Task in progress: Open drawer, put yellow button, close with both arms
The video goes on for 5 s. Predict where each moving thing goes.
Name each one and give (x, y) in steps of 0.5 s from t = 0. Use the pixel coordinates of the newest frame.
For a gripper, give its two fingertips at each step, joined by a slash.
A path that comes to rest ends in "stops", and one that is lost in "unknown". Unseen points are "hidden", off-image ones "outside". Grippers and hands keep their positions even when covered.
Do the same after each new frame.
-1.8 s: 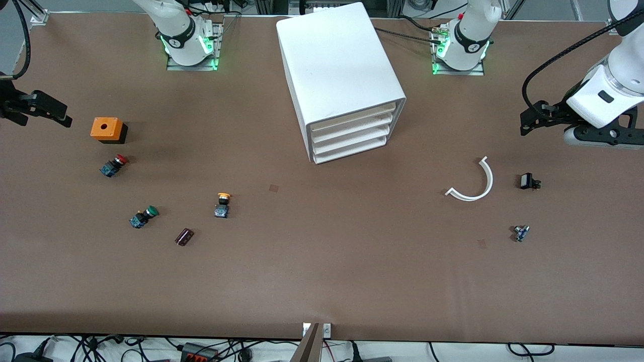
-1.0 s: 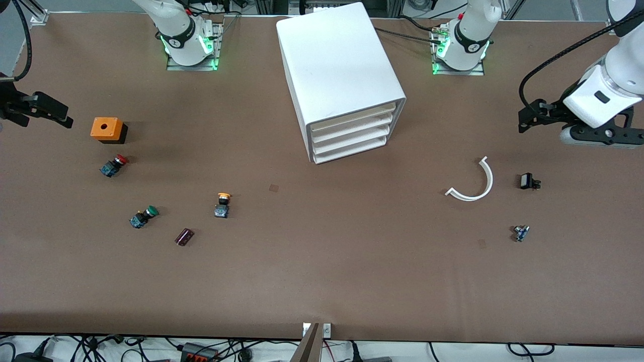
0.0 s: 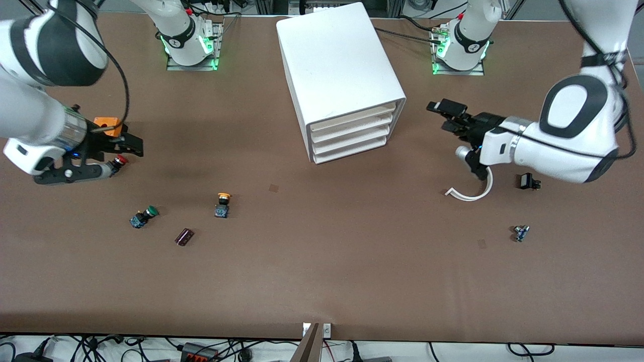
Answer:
yellow push button: (222, 205) (222, 205) (222, 205) (222, 205) (222, 205) (222, 205) (222, 206) (218, 211) (210, 219) (247, 197) (284, 176)
white drawer: (348, 92) (348, 92) (348, 92) (348, 92) (348, 92) (348, 92) (351, 102) (356, 118) (359, 132) stops
robot's left gripper: (428, 106)/(442, 124) (400, 121)/(398, 141) (376, 121)/(375, 140) (372, 117)/(370, 132) (368, 113)/(366, 123) (364, 113)/(364, 116) (365, 117)/(365, 119) (374, 141)/(374, 144) (379, 153)/(379, 156) (388, 155)/(387, 166) (417, 162)/(433, 173)
robot's right gripper: (104, 158)/(140, 154) (142, 181)/(175, 175) (171, 193)/(200, 187) (192, 203)/(220, 197) (202, 209)/(228, 205) (207, 209)/(230, 206) (211, 208)/(227, 206) (212, 214)/(224, 212) (201, 222)/(214, 220) (199, 216)/(214, 213) (264, 187)/(278, 181)

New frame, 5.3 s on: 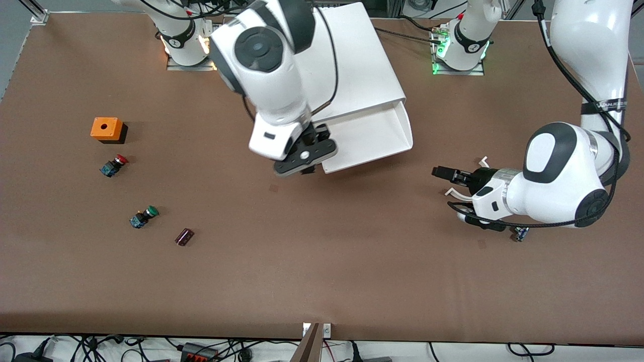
yellow push button: (309, 161) (337, 144) (352, 141) (359, 139) (357, 141) (350, 144) (343, 143) stops
robot's left gripper: (434, 172)/(459, 179) (476, 185)/(512, 194) (488, 184)/(525, 191) (495, 164)/(532, 169) (494, 163)/(531, 169) (494, 163)/(530, 169) (487, 165)/(523, 169) (449, 178)/(482, 177) (410, 184)/(441, 179) (384, 184)/(414, 177) (363, 174)/(392, 166)
robot's right gripper: (299, 163)/(313, 158) (329, 147)/(342, 142) (342, 146)/(355, 141) (349, 141)/(361, 137) (347, 145)/(360, 140) (335, 152)/(366, 141) (300, 166)/(335, 159) (301, 165)/(336, 158) (269, 179)/(305, 174) (187, 203)/(226, 200) (141, 210)/(180, 209)

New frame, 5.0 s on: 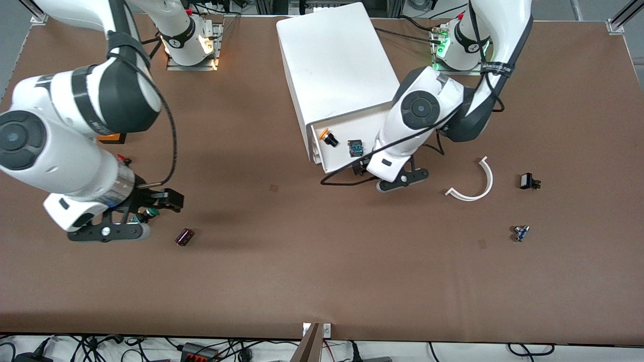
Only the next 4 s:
yellow push button: (342, 143) (338, 128) (336, 120) hidden hidden (335, 113) stops
white drawer: (359, 132) (354, 115) (350, 100) (348, 93) stops
robot's left gripper: (361, 173)/(389, 164) (350, 157)/(378, 149) (344, 139)/(372, 132) (342, 131)/(369, 125) (343, 131)/(371, 124) (374, 155)/(405, 152) (447, 168)/(483, 169) (509, 154)/(548, 158) (524, 139)/(565, 143)
robot's right gripper: (137, 210)/(176, 209) (81, 192)/(119, 196) (28, 172)/(68, 176) (2, 155)/(44, 158) (10, 147)/(51, 150) (19, 133)/(59, 136) (23, 130)/(63, 133) stops

